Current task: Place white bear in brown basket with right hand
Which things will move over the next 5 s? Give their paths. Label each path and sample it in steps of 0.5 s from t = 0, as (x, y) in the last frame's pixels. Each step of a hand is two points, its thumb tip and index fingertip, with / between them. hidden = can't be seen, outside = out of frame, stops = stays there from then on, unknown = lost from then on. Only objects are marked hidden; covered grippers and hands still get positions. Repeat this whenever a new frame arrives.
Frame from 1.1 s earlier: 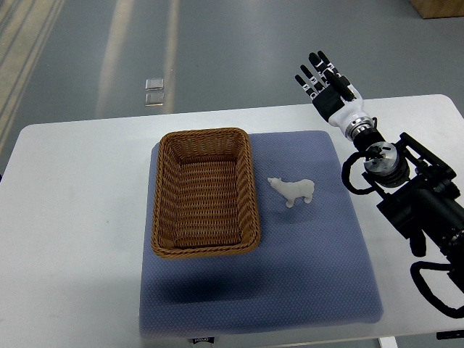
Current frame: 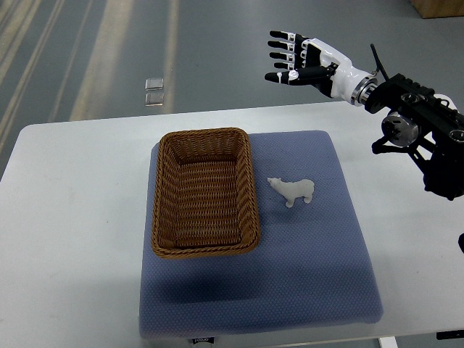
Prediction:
white toy bear: (291, 191) (291, 191) (291, 191) (291, 191) (292, 187) (297, 163) (291, 96) (259, 117) (222, 161) (208, 181) (205, 181)
black and white robot hand: (266, 77)/(271, 33) (286, 132)/(266, 94) (301, 182)/(263, 147) (298, 204)/(265, 172) (295, 202)/(271, 179) (296, 174)/(283, 163) (291, 109)/(277, 101) (258, 131)/(246, 120) (219, 175)/(209, 161) (206, 194)/(195, 171) (213, 149)/(205, 104)

